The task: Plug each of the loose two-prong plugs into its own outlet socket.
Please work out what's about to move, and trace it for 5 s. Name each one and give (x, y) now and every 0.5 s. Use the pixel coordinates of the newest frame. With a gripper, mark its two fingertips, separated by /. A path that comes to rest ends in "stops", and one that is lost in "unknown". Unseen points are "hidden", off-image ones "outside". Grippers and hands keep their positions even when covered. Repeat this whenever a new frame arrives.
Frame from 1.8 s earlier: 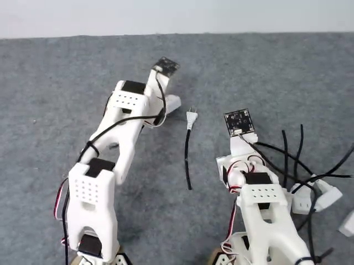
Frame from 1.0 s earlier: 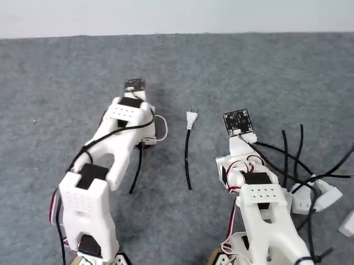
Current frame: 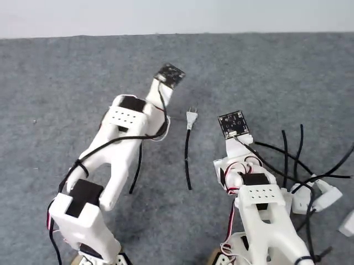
white outlet socket with black cord: (139, 141) (138, 140) (132, 135) (132, 135) (131, 135) (130, 136) (129, 136) (131, 160) (135, 176) (137, 180) (138, 183)
left gripper: (147, 119)/(160, 127) (146, 113)/(155, 118) (127, 108)/(136, 111) (123, 104)/(139, 107) (120, 107)/(139, 109) (118, 111)/(138, 110) (115, 115)/(137, 112) (119, 137)/(139, 133) (124, 146)/(144, 143) (126, 152)/(146, 149) (128, 155)/(148, 153)

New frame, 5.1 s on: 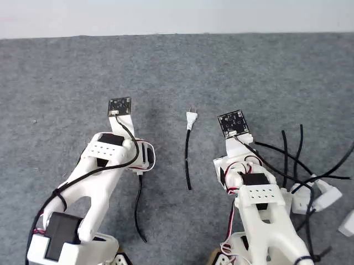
left gripper: (129, 156)/(149, 153) (99, 155)/(132, 147) (81, 159)/(113, 150) (83, 158)/(115, 150) stops
right gripper: (232, 166)/(238, 164) (226, 168)/(233, 166) (205, 175)/(213, 171) (187, 181)/(197, 174) (187, 183)/(199, 175) (187, 184)/(200, 175) (184, 182)/(197, 173) (184, 180)/(197, 172) (184, 179)/(194, 173) (183, 178)/(190, 174) (186, 176)/(190, 173)

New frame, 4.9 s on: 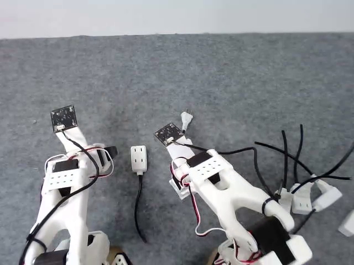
white two-prong plug with black cord: (185, 144) (190, 142) (200, 145) (218, 167) (210, 182) (220, 177) (220, 176) (220, 174) (220, 174) (220, 172) (218, 165)
right gripper: (184, 177)/(188, 174) (195, 173)/(200, 171) (215, 163)/(219, 160) (221, 143)/(225, 139) (210, 130)/(214, 127) (222, 137)/(230, 134) (219, 168)/(231, 164) (217, 194)/(232, 189) (216, 198)/(230, 192) (217, 196)/(228, 191) (217, 188)/(227, 183)

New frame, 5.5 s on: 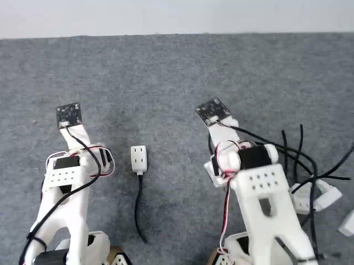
white outlet socket with black cord: (138, 183) (138, 183) (138, 183) (138, 183) (138, 183) (138, 181) (139, 177) (139, 176) (139, 176) (140, 176) (146, 175)
white two-prong plug with black cord: (216, 157) (166, 147) (116, 136) (120, 140) (129, 138) (131, 132) (133, 127) (141, 137) (142, 139) (147, 132) (152, 120)
left gripper: (87, 155)/(110, 151) (101, 158)/(119, 160) (116, 161)/(128, 169) (111, 166)/(123, 173) (98, 161)/(111, 164) (75, 152)/(93, 147) (70, 148)/(89, 142) stops
right gripper: (216, 181)/(226, 176) (176, 174)/(184, 168) (136, 167)/(142, 160) (134, 169)/(141, 161) (133, 165)/(140, 158) (132, 158)/(140, 151) (133, 153)/(141, 146) (136, 157)/(143, 150) (136, 159)/(145, 151) (135, 162)/(153, 152) (137, 157)/(155, 149)

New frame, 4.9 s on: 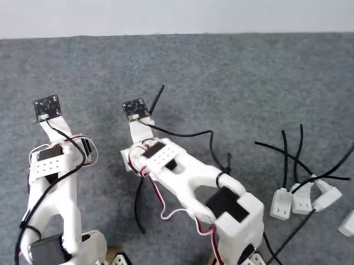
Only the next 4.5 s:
white outlet socket with black cord: (141, 175) (166, 174) (210, 173) (268, 184) (264, 184) (249, 178) stops
white two-prong plug with black cord: (148, 121) (167, 114) (219, 108) (296, 125) (267, 139) (232, 141) stops
left gripper: (70, 148)/(89, 142) (71, 148)/(89, 142) (76, 151)/(94, 147) (87, 154)/(100, 152) (92, 156)/(103, 155) (96, 159)/(106, 159) (100, 167)/(109, 167) (101, 174)/(110, 175) (102, 179)/(109, 180) (101, 179)/(106, 180)
right gripper: (133, 158)/(150, 150) (154, 154)/(172, 147) (201, 150)/(220, 147) (265, 162)/(285, 166) (282, 172)/(307, 180) (269, 180)/(291, 185) (247, 191)/(258, 190) (244, 194)/(253, 193) (243, 195)/(249, 194) (243, 195)/(249, 194)

